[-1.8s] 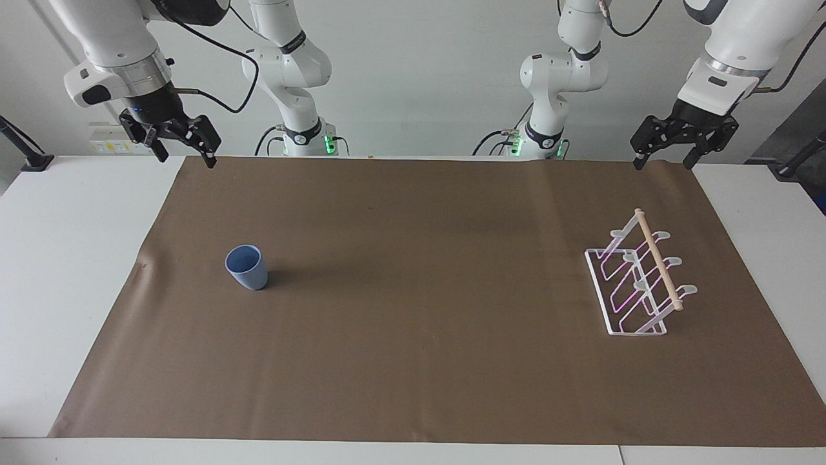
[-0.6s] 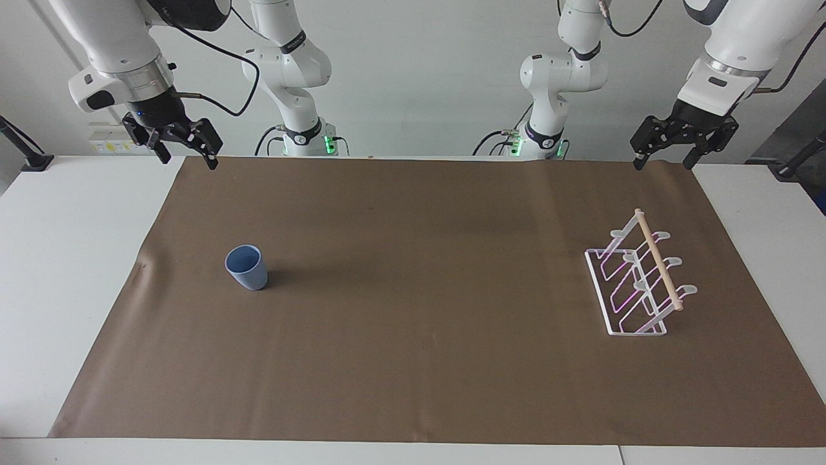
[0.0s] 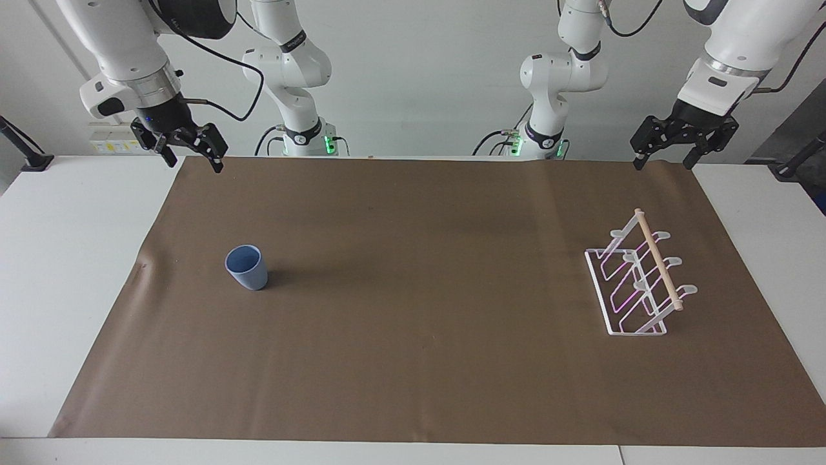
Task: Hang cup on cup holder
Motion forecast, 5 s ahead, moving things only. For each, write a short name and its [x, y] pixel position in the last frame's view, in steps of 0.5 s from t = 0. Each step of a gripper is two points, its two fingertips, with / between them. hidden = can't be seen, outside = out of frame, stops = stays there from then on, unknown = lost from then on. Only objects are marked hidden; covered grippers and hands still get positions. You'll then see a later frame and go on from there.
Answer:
blue cup: [246, 267] [246, 267] [246, 267] [246, 267] [246, 267] [246, 267] [248, 267] [248, 269] [252, 267] [260, 260] [281, 236]
robot's right gripper: [175, 164]/[218, 169] [171, 185]/[214, 188] [176, 231]/[219, 231] [190, 253]/[230, 252] [200, 262]/[238, 260] [206, 266]/[243, 264] [214, 268]/[239, 266] [228, 268]/[230, 268] [234, 268]/[236, 268] [240, 261]/[241, 261] [262, 236]/[263, 236]

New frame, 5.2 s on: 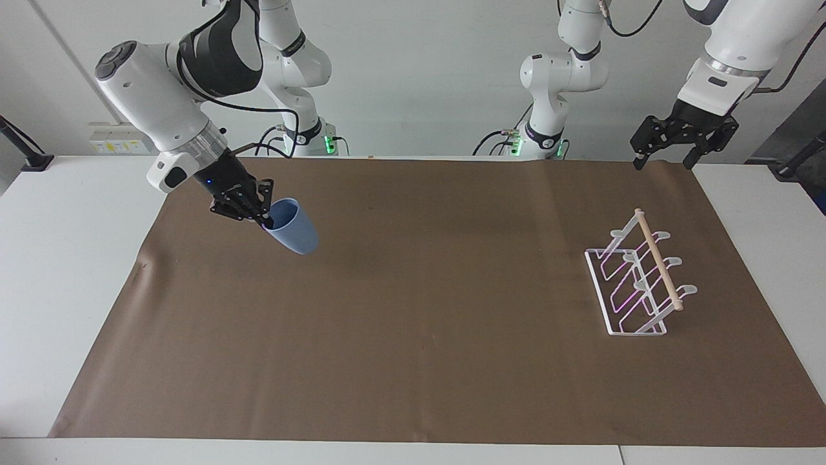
blue cup: [292, 226] [322, 200] [350, 166] [368, 140] [401, 134] [417, 139] [425, 139] stops
robot's left gripper: [640, 166]/[687, 164] [637, 165]/[683, 164] [614, 160]/[661, 162] [551, 149]/[591, 158] [502, 134]/[531, 140] [475, 132]/[482, 117] [485, 151]/[473, 121] [461, 162]/[451, 128] [449, 163]/[439, 129] [441, 162]/[430, 133] [440, 164]/[429, 134]
robot's right gripper: [269, 227]/[271, 227] [297, 203]/[299, 202] [326, 175]/[327, 174] [348, 149]/[349, 148] [378, 145]/[378, 144] [400, 150]/[401, 149] stops

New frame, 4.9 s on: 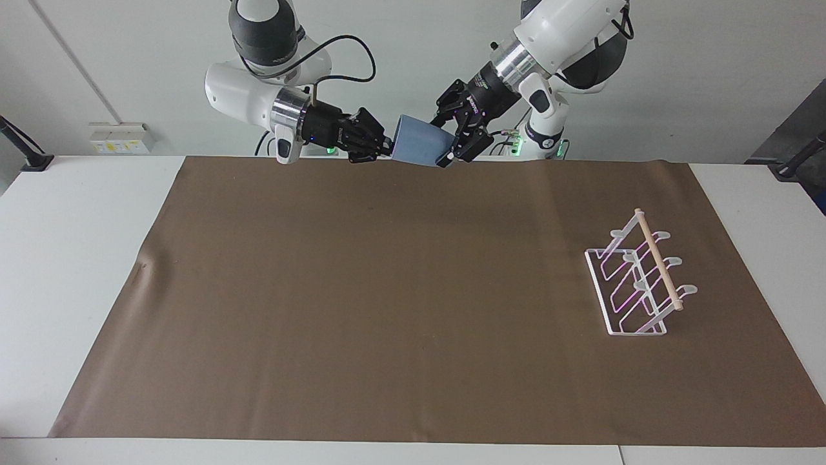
blue cup: [423, 142] [422, 150] [423, 151] [429, 154] [448, 167] [469, 185] [505, 202] [560, 213] [611, 231] [647, 251] [657, 273]
robot's left gripper: [440, 163]/[429, 134] [441, 166]/[429, 139] [443, 168]/[431, 140] [448, 170]/[436, 143] [467, 181]/[455, 155] [485, 195]/[474, 171] [522, 210]/[515, 189] [576, 217]/[572, 195] [628, 237]/[623, 212] [665, 259]/[658, 232] [679, 280]/[672, 251]
robot's right gripper: [403, 154]/[404, 153] [402, 157]/[406, 145] [401, 158]/[405, 145] [386, 160]/[390, 145] [323, 170]/[337, 148] [275, 186]/[304, 171] [223, 197]/[263, 190] [185, 181]/[231, 179] [160, 173]/[207, 173] [163, 171]/[210, 172] [154, 164]/[199, 167]

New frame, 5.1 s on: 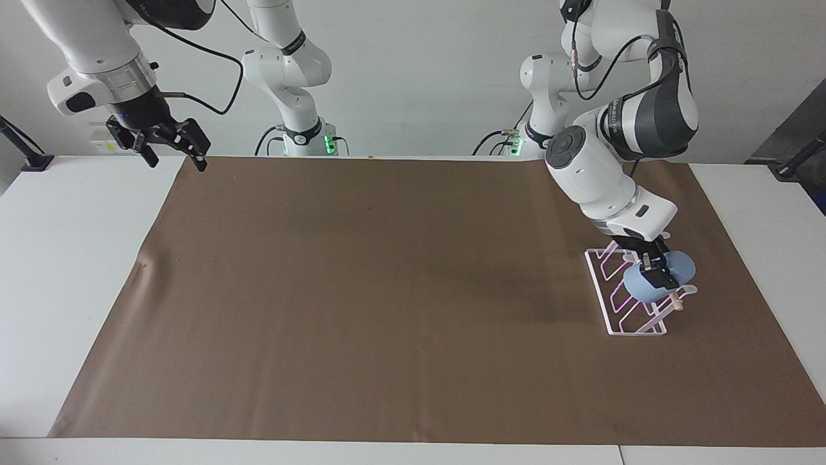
blue cup: [658, 276] [654, 292] [650, 291] [640, 287] [639, 286] [639, 286] [633, 291] [623, 296] stops
robot's left gripper: [675, 285]/[669, 255] [670, 300]/[663, 271] [666, 298]/[658, 270] [653, 295]/[646, 267] [653, 292]/[646, 265] [653, 292]/[646, 265] [653, 292]/[646, 264] [653, 293]/[646, 259] [649, 270]/[656, 232] [629, 244]/[652, 210] [609, 221]/[649, 200]

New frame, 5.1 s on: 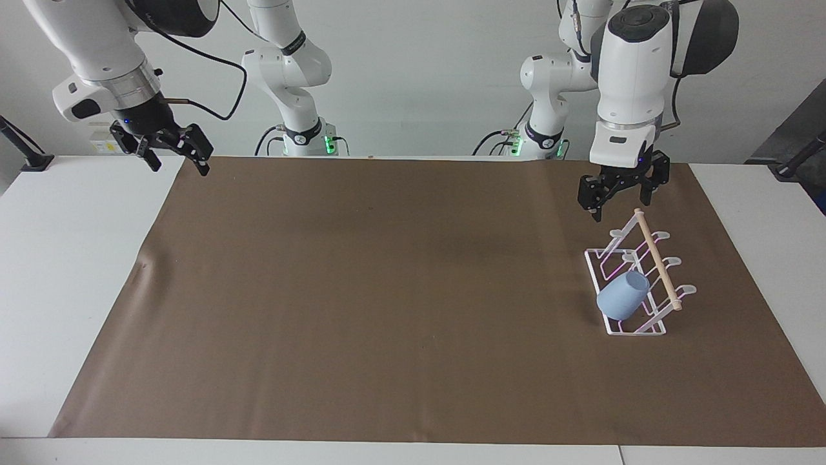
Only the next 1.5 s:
robot's left gripper: [599, 217]/[644, 203] [605, 202]/[653, 202] [617, 182]/[664, 189] [614, 174]/[661, 181]

